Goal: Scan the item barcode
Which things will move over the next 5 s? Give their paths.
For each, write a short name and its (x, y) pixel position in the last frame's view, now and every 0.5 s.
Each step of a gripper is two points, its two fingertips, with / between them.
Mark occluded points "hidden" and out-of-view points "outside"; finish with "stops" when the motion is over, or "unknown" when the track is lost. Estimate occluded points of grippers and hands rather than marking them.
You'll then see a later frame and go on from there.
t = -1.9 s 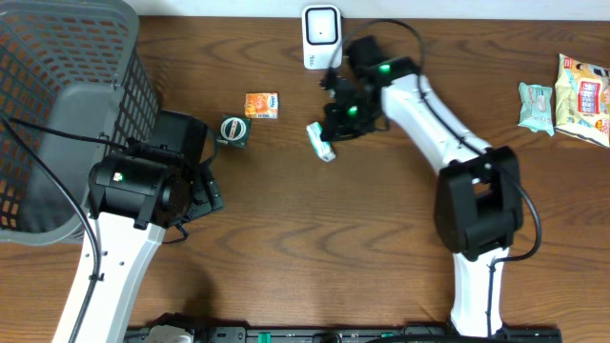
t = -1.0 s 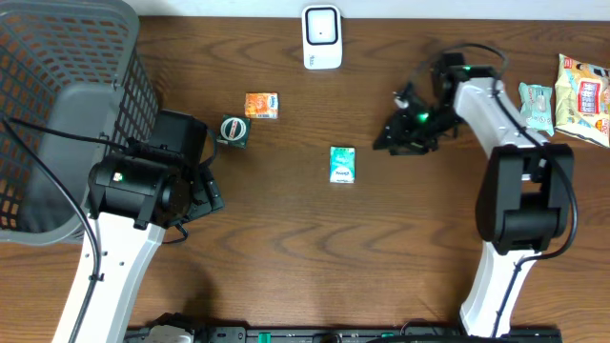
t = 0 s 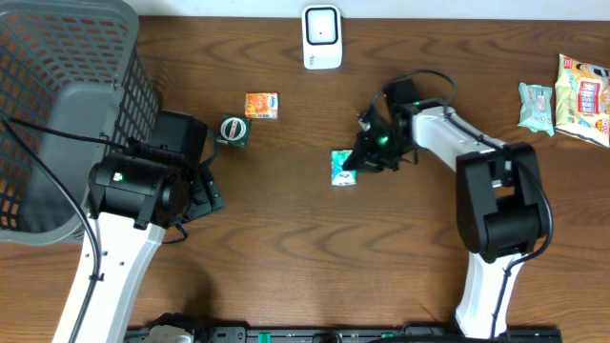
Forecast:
teal tissue pack: (343, 168) (377, 131) (376, 118) (376, 111) (355, 129) (343, 140) hidden hidden hidden hidden (509, 96)
robot's right gripper: (348, 167)/(348, 167) (380, 130)/(380, 130) (378, 118)/(378, 118) (377, 111)/(377, 111) (362, 121)/(362, 121) (353, 101)/(353, 101) (347, 3)/(347, 3) (327, 19)/(327, 19) (353, 33)/(353, 33) (527, 61)/(527, 61) (543, 76)/(592, 86)

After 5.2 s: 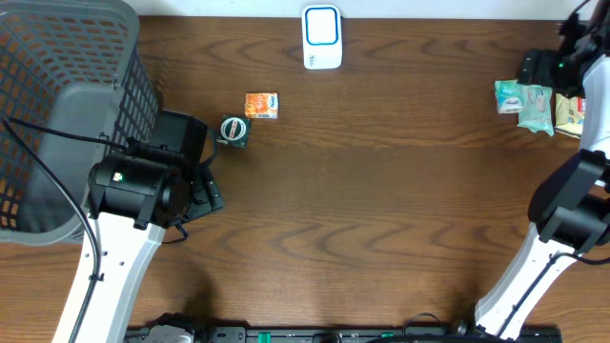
orange tissue pack: (261, 106) (261, 106) (261, 106) (261, 106) (279, 119) (296, 132) (307, 140) (307, 141) stops
robot's right gripper: (513, 72)/(556, 83) (406, 62)/(431, 70) (271, 69)/(297, 68) (263, 89)/(263, 89) (289, 114)/(289, 114) (318, 130)/(322, 129) (305, 123)/(319, 117) (313, 142)/(322, 139) (310, 155)/(320, 154) (306, 138)/(323, 139) (302, 146)/(306, 146)

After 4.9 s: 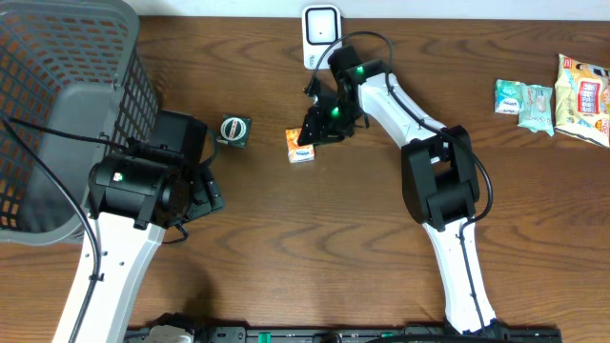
orange tissue pack: (300, 145) (326, 147) (360, 141) (370, 145) (379, 149) (385, 152) (386, 152) (386, 152) (386, 152) (377, 144) (363, 130)
robot's right gripper: (301, 144)/(309, 144) (316, 151)/(316, 151) (366, 140)/(366, 140) (384, 144)/(384, 144) (391, 149)/(399, 151) (392, 137)/(413, 137) (383, 144)/(400, 142) (389, 153)/(399, 153) (392, 153)/(392, 153) (379, 146)/(379, 146) (370, 131)/(370, 131)

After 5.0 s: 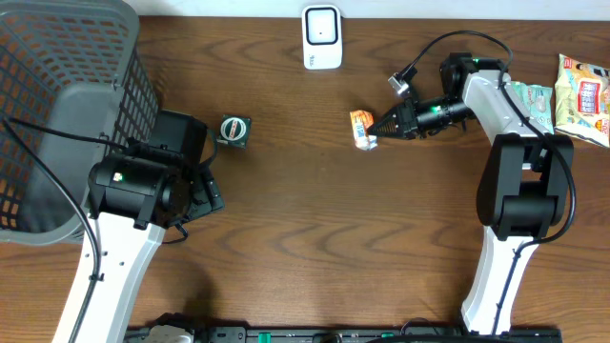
orange tissue pack: (363, 130) (350, 133) (340, 139) (339, 140) (359, 152) (370, 158) stops
robot's right gripper: (370, 131)/(370, 131) (357, 134)/(357, 134) (347, 140)/(347, 140) (347, 140)/(347, 140) (359, 148)/(359, 148) (379, 156)/(379, 156) (352, 161)/(394, 148) (334, 154)/(376, 144) (362, 141)/(392, 136) (363, 157)/(383, 153) (371, 158)/(371, 158)

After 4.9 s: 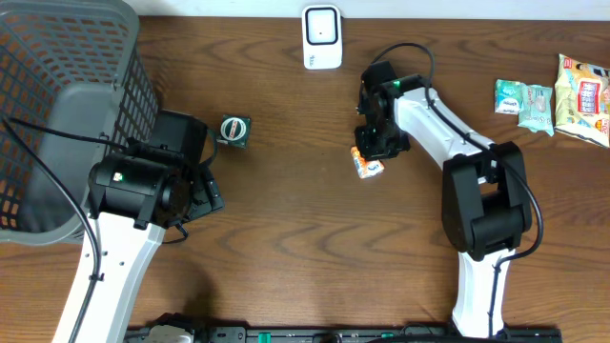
orange tissue pack: (367, 160) (358, 156) (349, 151) (339, 147) hidden hidden hidden (320, 11) hidden hidden hidden
robot's right gripper: (370, 158)/(373, 158) (355, 155)/(355, 155) (351, 129)/(351, 129) (347, 142)/(347, 142) (342, 32)/(342, 32) outside (329, 3)/(329, 3) (332, 16)/(332, 16) (375, 34)/(375, 34) (505, 57)/(505, 57) (540, 77)/(583, 80)

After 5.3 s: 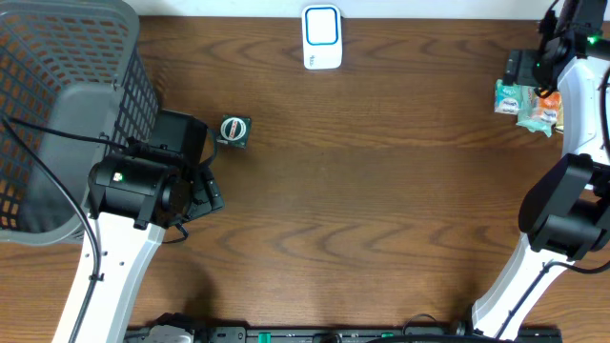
robot's right gripper: (505, 73)/(553, 79) (399, 72)/(427, 76) (305, 89)/(334, 80) (274, 87)/(314, 83) (270, 89)/(299, 91) (222, 106)/(253, 106) (205, 115)/(234, 110) (210, 110)/(223, 106) (224, 125)/(230, 123) (269, 140)/(271, 139) (226, 106)/(245, 99)

